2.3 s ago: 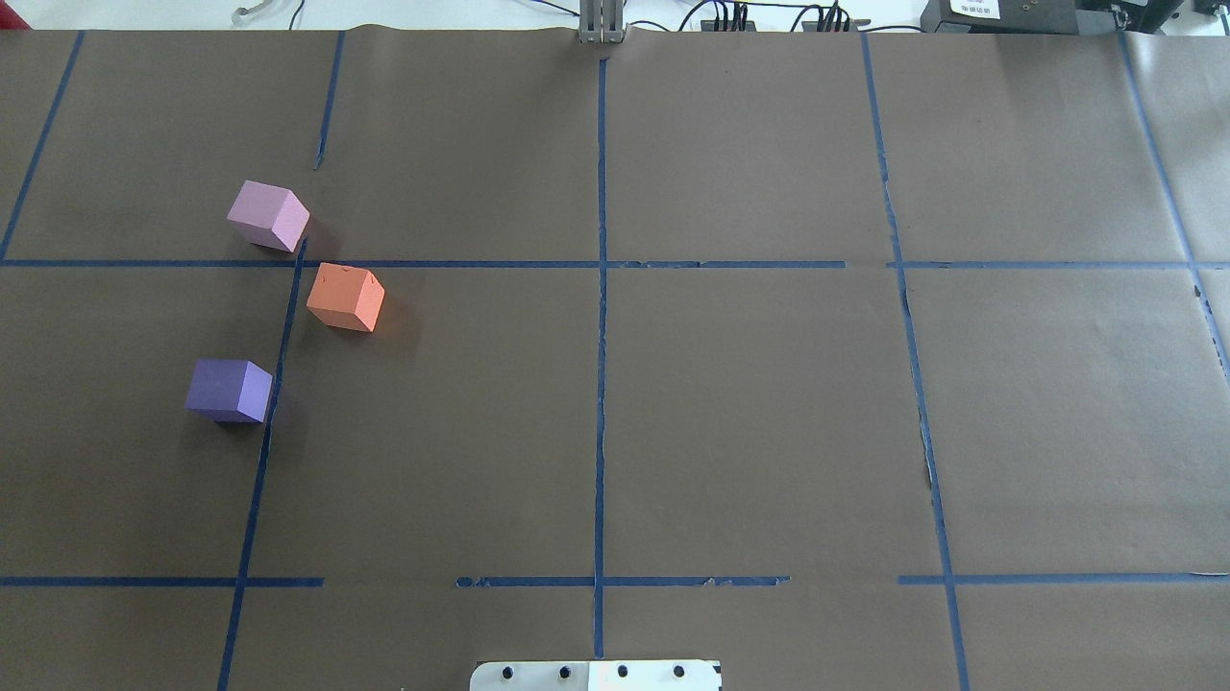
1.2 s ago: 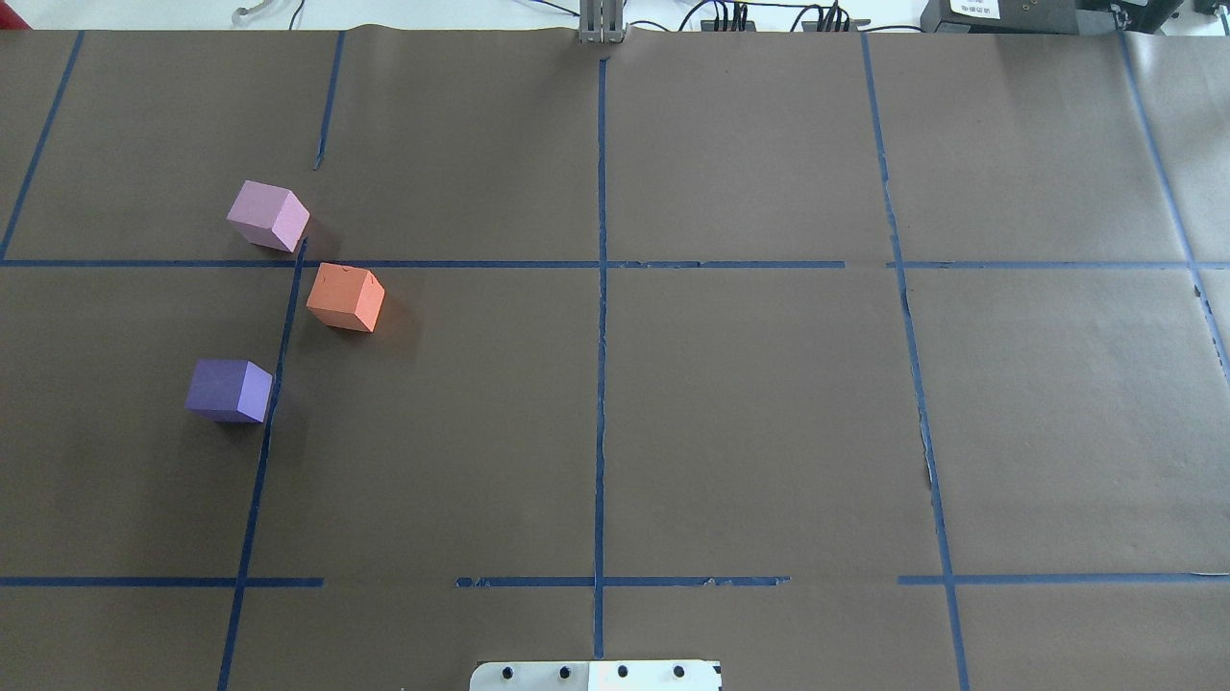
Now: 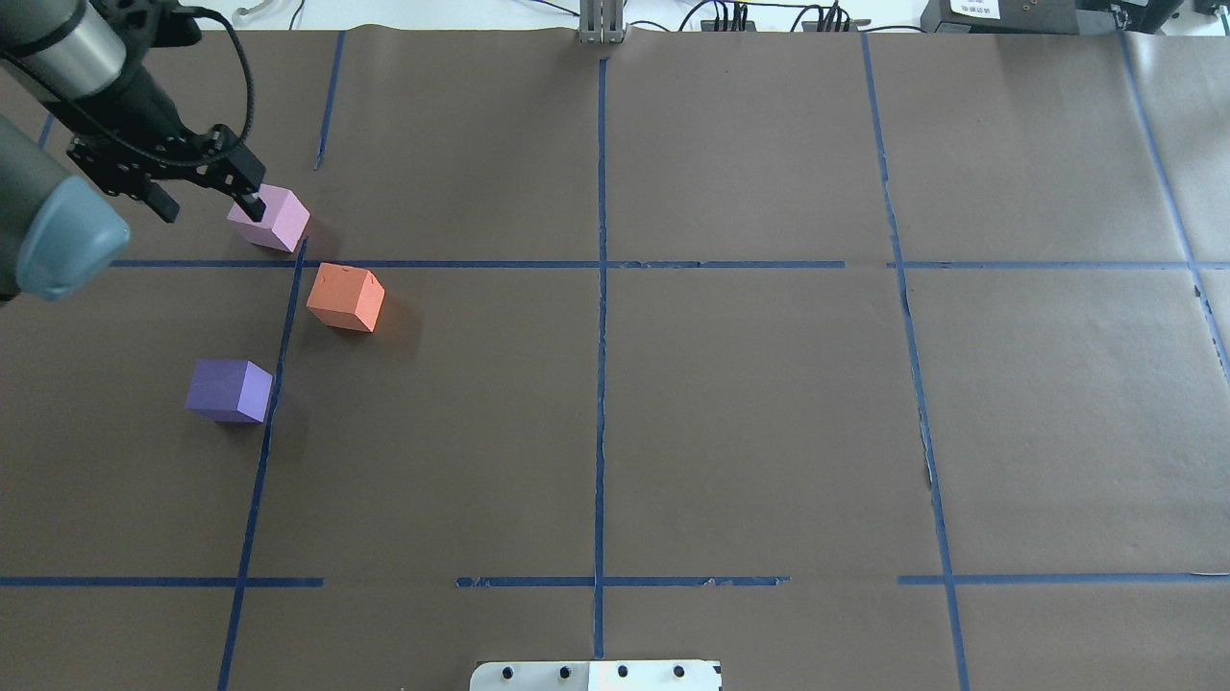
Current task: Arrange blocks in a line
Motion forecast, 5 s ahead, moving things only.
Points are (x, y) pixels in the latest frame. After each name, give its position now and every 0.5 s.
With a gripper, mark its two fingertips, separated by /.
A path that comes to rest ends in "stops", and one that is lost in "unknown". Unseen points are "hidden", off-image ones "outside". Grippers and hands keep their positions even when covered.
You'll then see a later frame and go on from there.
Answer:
orange block: (346, 298) (346, 298) (346, 298) (346, 298) (346, 298) (346, 298) (352, 298) (322, 262) (250, 238) (165, 259) (171, 257)
robot's left gripper: (174, 215)/(254, 216) (250, 259)/(322, 266) (283, 286)/(351, 295) (296, 290)/(362, 298) (309, 295)/(373, 302) (316, 301)/(380, 307) (327, 302)/(377, 308) (307, 268)/(348, 272) (232, 242)/(279, 250) (148, 263)/(196, 267) (170, 263)/(214, 262)

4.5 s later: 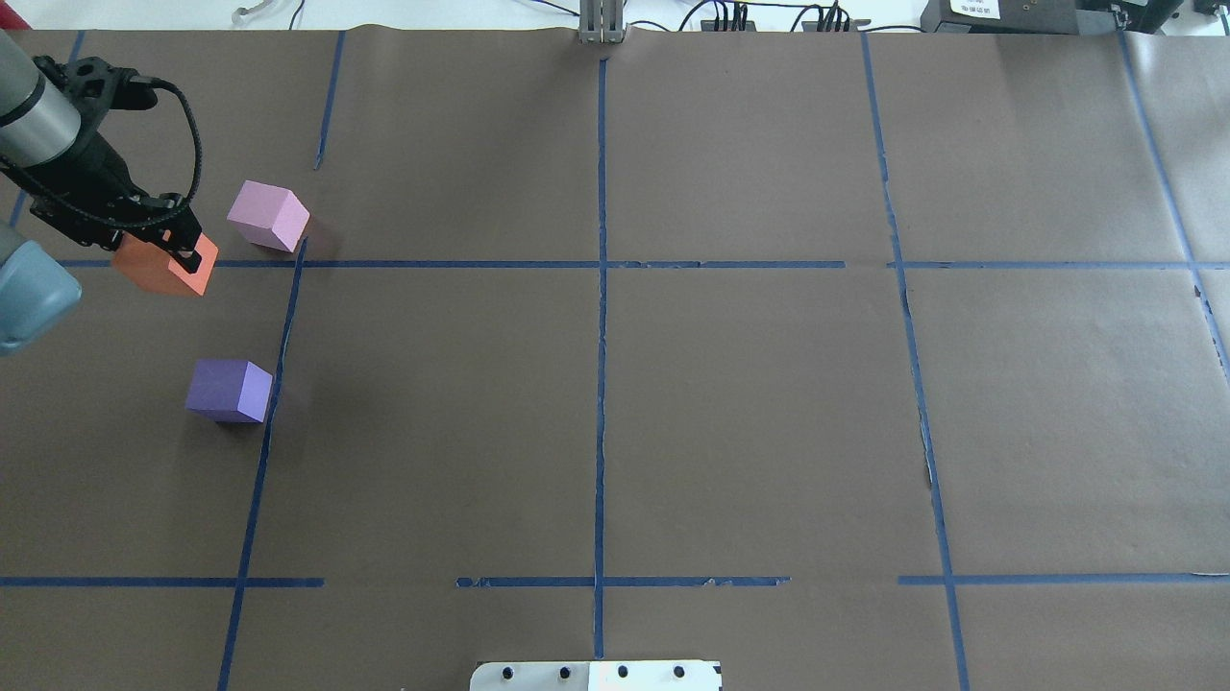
orange block: (165, 259) (171, 257) (218, 278) (243, 290) (244, 292) (245, 293) stops
robot's left gripper: (148, 263)/(196, 267) (170, 263)/(214, 262) (223, 290)/(264, 289) (221, 298)/(261, 298) (215, 296)/(255, 296) (226, 297)/(265, 297) (220, 300)/(273, 300) (214, 297)/(277, 297) (204, 268)/(270, 266) (71, 187)/(150, 184) outside

